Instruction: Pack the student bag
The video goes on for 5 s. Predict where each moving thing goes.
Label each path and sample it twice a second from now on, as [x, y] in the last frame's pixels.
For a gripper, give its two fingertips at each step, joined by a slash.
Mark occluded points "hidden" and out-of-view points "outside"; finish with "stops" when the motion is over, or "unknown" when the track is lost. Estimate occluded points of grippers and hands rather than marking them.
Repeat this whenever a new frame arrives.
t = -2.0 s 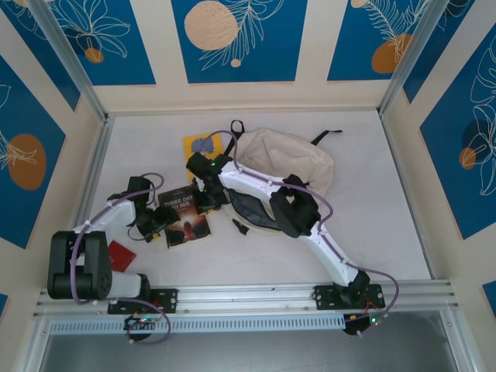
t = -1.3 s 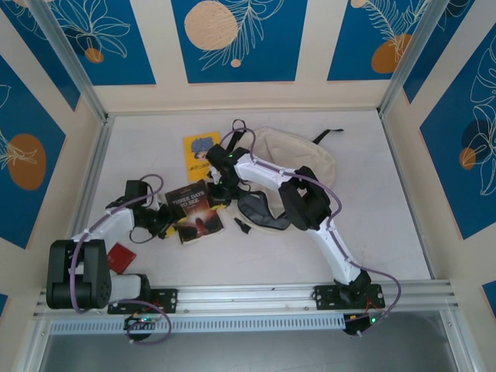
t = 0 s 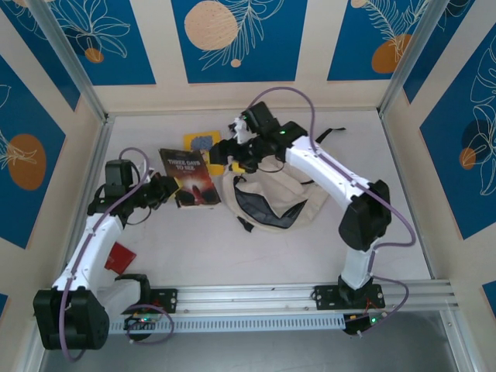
dark book titled Three Days to See: [190, 178] [215, 152] [226, 148] [230, 152] [234, 154] [226, 159] [218, 164] [207, 169] [196, 175] [194, 181] [215, 184]
robot's left gripper: [180, 187]/[181, 186] [202, 161]/[202, 160] [213, 159]/[213, 158] [209, 166]/[213, 156] [218, 183]/[226, 165] [217, 176]/[220, 168] [204, 180]/[205, 179] [173, 180]/[174, 179] [177, 188]/[178, 187] [179, 187]/[180, 186] [199, 191]/[200, 191]
robot's right gripper: [210, 164]/[229, 169] [226, 144]/[241, 156] [235, 141]/[240, 149] [244, 144]/[245, 146] [245, 152]/[246, 154] [242, 154]/[242, 156] [249, 158]/[262, 174] [257, 188]/[273, 193] [263, 187]/[265, 187] [263, 151]/[264, 151] [258, 143]/[259, 143]

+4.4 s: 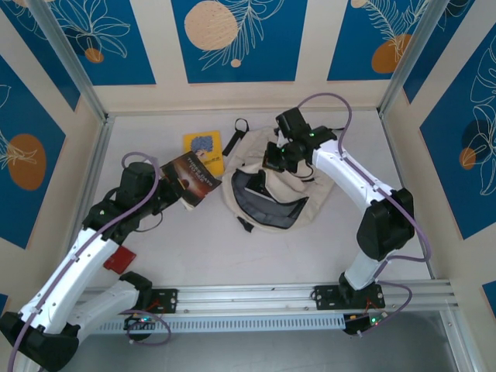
dark book titled Three Days to See: [188, 180] [209, 183] [230, 186] [253, 186] [269, 179] [276, 176] [276, 176] hidden hidden hidden hidden
robot's left gripper: [178, 186]/[179, 186] [190, 188]/[191, 187] [214, 195]/[215, 194] [236, 192]/[237, 191] [259, 184]/[260, 183] [267, 179]/[268, 177] [258, 190]/[269, 177] [241, 196]/[259, 184] [196, 191]/[222, 182] [184, 178]/[206, 173] [188, 168]/[207, 167]
robot's right gripper: [266, 166]/[266, 166] [259, 143]/[259, 143] [257, 142]/[257, 142] [257, 139]/[257, 139] [263, 141]/[263, 141] [267, 141]/[267, 141] [271, 143]/[271, 143] [270, 152]/[271, 153] [271, 190]/[272, 191] [262, 177]/[283, 185] [264, 178]/[285, 186]

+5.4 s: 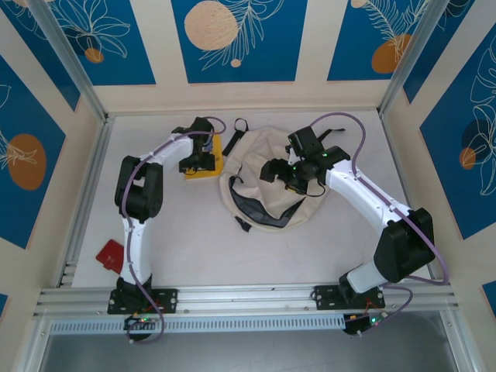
yellow illustrated book: [204, 155] [198, 172] [187, 202] [186, 205] [185, 206] [185, 206] [185, 206] [189, 205] [194, 199] [195, 196] [200, 179]
robot's left gripper: [189, 171]/[208, 170] [183, 190]/[202, 188] [173, 224]/[192, 221] [166, 215]/[188, 209] [156, 227]/[176, 215] [161, 229]/[179, 217] [167, 233]/[182, 223] [174, 232]/[185, 222] [182, 211]/[190, 200] [184, 213]/[189, 205] [178, 209]/[180, 207]
robot's right gripper: [264, 178]/[286, 187] [264, 178]/[286, 186] [263, 180]/[284, 188] [229, 191]/[247, 193] [202, 204]/[216, 201] [206, 212]/[217, 209] [207, 212]/[216, 210] [209, 213]/[216, 211] [211, 213]/[218, 212] [211, 213]/[218, 212] [202, 207]/[216, 205]

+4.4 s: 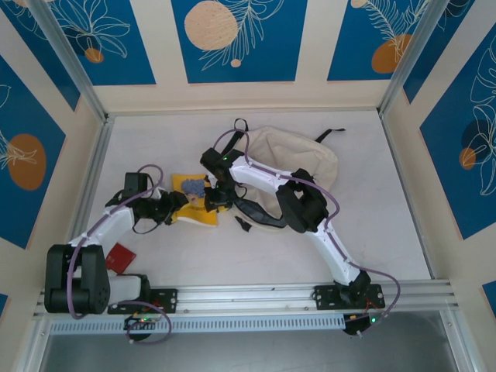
yellow illustrated book: [195, 199] [199, 183] [203, 166] [219, 147] [232, 133] [236, 127] [236, 129] [235, 135] [229, 148] [227, 148] [202, 169]
robot's left gripper: [184, 213]/[190, 204] [180, 212]/[182, 209] [180, 194]/[182, 192] [206, 163]/[207, 161] [219, 148]/[220, 146] [221, 145]/[221, 143] [216, 150]/[219, 140] [217, 173]/[220, 151] [223, 164]/[222, 148] [221, 162]/[221, 158] [200, 177]/[201, 175]
robot's right gripper: [211, 213]/[218, 212] [205, 213]/[218, 211] [215, 184]/[237, 184] [235, 152]/[251, 164] [241, 144]/[250, 160] [244, 133]/[247, 148] [247, 137]/[248, 139] [243, 135]/[244, 139] [235, 150]/[236, 153] [235, 151]/[236, 154] [255, 155]/[268, 168]

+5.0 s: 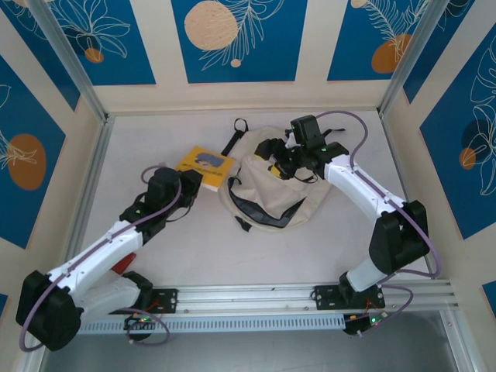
yellow illustrated book: [202, 169] [194, 177] [185, 185] [187, 188] [192, 184] [211, 180] [232, 179] [254, 181] [269, 177] [272, 177] [274, 177]
robot's left gripper: [200, 178]/[200, 175] [181, 194]/[183, 192] [182, 194]/[184, 192] [182, 196]/[185, 194] [185, 192]/[188, 190] [195, 193]/[197, 191] [218, 189]/[220, 187] [241, 187]/[243, 185] [261, 186]/[263, 184] [271, 182]/[273, 179] [262, 198]/[274, 187]
robot's right gripper: [255, 155]/[268, 168] [254, 182]/[269, 189] [253, 188]/[262, 192] [258, 190]/[258, 190] [260, 153]/[261, 153] [259, 136]/[259, 136] [258, 135]/[258, 136] [258, 134]/[259, 134] [264, 137]/[265, 137] [267, 139]/[267, 139] [269, 140]/[270, 140]

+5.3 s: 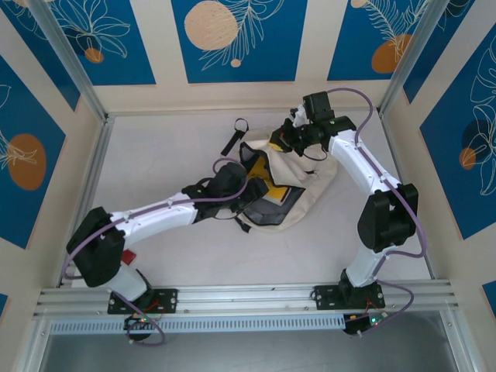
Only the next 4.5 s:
beige backpack: [282, 178] [277, 177] [277, 177] [277, 177] [268, 179] [254, 182] [244, 183] stops
robot's left gripper: [252, 200]/[265, 190] [204, 191]/[214, 184] [212, 169]/[230, 164] [244, 159]/[260, 157] [254, 163]/[262, 163] [228, 182]/[236, 181] [218, 193]/[231, 190] [203, 190]/[222, 185] [206, 204]/[221, 199] [208, 212]/[220, 208]
robot's right gripper: [270, 143]/[270, 143] [258, 179]/[259, 180] [279, 172]/[294, 181] [300, 183]/[313, 196] [294, 185]/[306, 196] [275, 176]/[287, 184] [263, 159]/[276, 164] [266, 162]/[282, 166] [272, 209]/[287, 214] [278, 194]/[293, 201]

